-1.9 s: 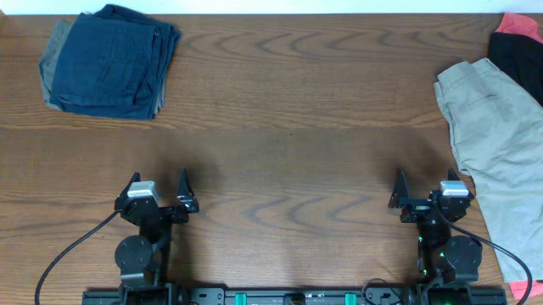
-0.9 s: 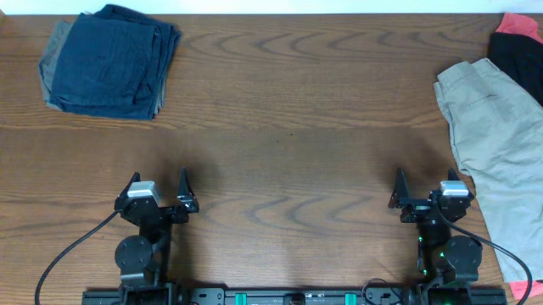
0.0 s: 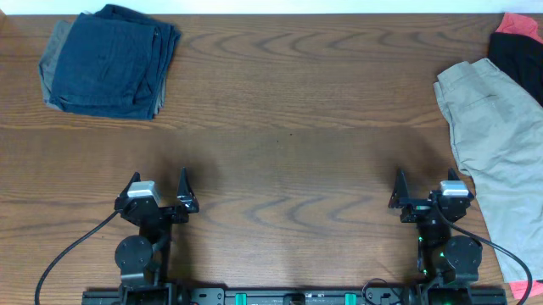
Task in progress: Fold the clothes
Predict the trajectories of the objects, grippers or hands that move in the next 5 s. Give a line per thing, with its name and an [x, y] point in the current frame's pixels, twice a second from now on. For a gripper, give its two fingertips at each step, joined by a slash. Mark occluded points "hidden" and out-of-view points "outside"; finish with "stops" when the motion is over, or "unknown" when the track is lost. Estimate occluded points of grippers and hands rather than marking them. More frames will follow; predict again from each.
khaki shorts: [507, 159] [507, 159] [507, 159] [507, 159] [507, 159] [507, 159] [507, 159] [505, 159] [504, 154] [468, 128] [368, 119]
robot's right gripper: [401, 169]/[448, 170] [393, 169]/[436, 167] [392, 172]/[425, 155] [410, 77]/[460, 82] [428, 74]/[474, 70] [431, 94]/[470, 84] [440, 95]/[466, 89] [446, 95]/[447, 95] [452, 86]/[452, 86] [418, 33]/[418, 33] [256, 86]/[256, 86]

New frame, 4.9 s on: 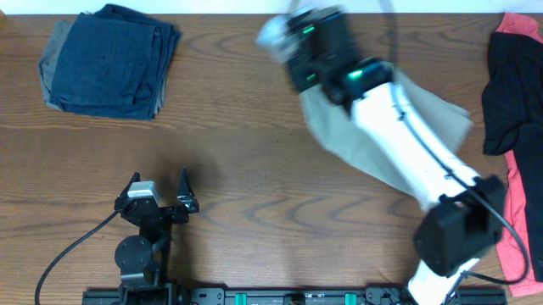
khaki shorts: [380, 117] [319, 126] [298, 130] [298, 130] [298, 130] [298, 130] [298, 131] [317, 135] [326, 137] stops
robot's right gripper: [283, 66]/[283, 66] [219, 119]/[221, 117] [245, 118]/[280, 101] [374, 113]/[414, 118] [385, 138]/[415, 146] [384, 144]/[402, 149] [392, 150]/[392, 150] [420, 155]/[420, 155] [406, 146]/[445, 160] [458, 102]/[501, 121] [463, 104]/[507, 122]

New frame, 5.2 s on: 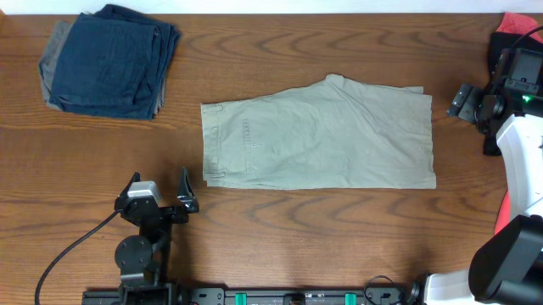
khaki shorts: [326, 137] [326, 137] [326, 137] [326, 137] [326, 137] [325, 138] [320, 140] [316, 141] [256, 143] [248, 145] [261, 147]
robot's left gripper: [143, 170]/[186, 168] [169, 168]/[205, 173] [163, 156]/[203, 157] [173, 118]/[208, 111] [195, 139]/[224, 132] [208, 143]/[234, 136] [219, 149]/[226, 147] [206, 155]/[207, 155] [155, 122]/[156, 121] [194, 109]/[195, 109] [250, 122]/[251, 122]

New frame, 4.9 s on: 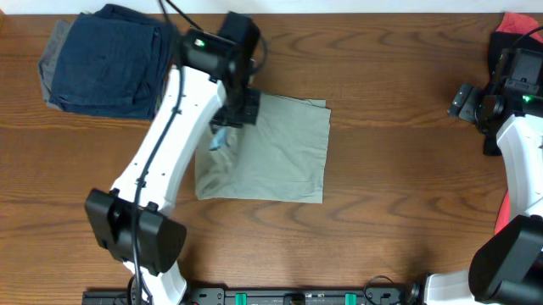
khaki shorts: [260, 147] [264, 147] [269, 149] [275, 150] [280, 152] stops
robot's left gripper: [240, 120]/[241, 120] [268, 135]/[269, 135] [275, 145]/[276, 145] [289, 145]/[290, 145] [296, 149]/[297, 149] [300, 157]/[309, 158] [288, 154]/[304, 156] [307, 166]/[325, 172] [308, 171]/[326, 177] [309, 169]/[327, 174] [318, 172]/[336, 179]

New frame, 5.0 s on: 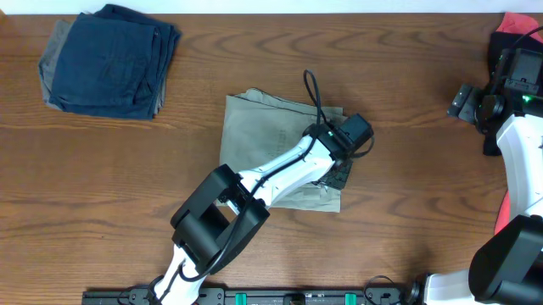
khaki shorts: [283, 152] [283, 152] [284, 152] [287, 152] [295, 152] [303, 152] [311, 154] [315, 154] [315, 154] [315, 154] [299, 142]
robot's left gripper: [318, 172]/[336, 179] [310, 169]/[327, 174] [316, 170]/[317, 171] [320, 161]/[321, 161] [326, 152]/[327, 152] [343, 159]/[344, 159] [346, 163]/[364, 167] [304, 147]/[339, 152] [227, 139]/[264, 136] [242, 157]/[270, 154] [267, 164]/[276, 164]

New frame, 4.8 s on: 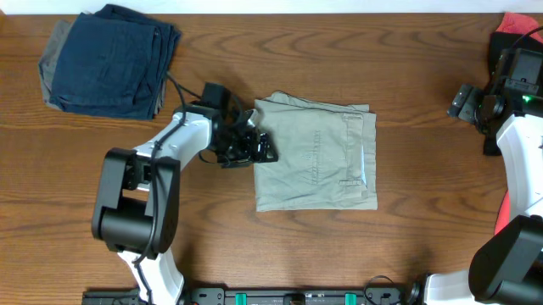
khaki shorts: [315, 154] [275, 125] [235, 95] [193, 80] [150, 66] [136, 62] [120, 59] [110, 59] [108, 61] stops
robot's left gripper: [256, 160]/[278, 158] [264, 157]/[264, 157] [200, 86]/[201, 86] [147, 56]/[148, 56] [121, 38]/[123, 38] [111, 34]/[113, 34] [80, 34]/[81, 34] [62, 38]/[63, 37] [42, 55]/[67, 43] [42, 58]/[85, 43] [103, 81]/[145, 59]

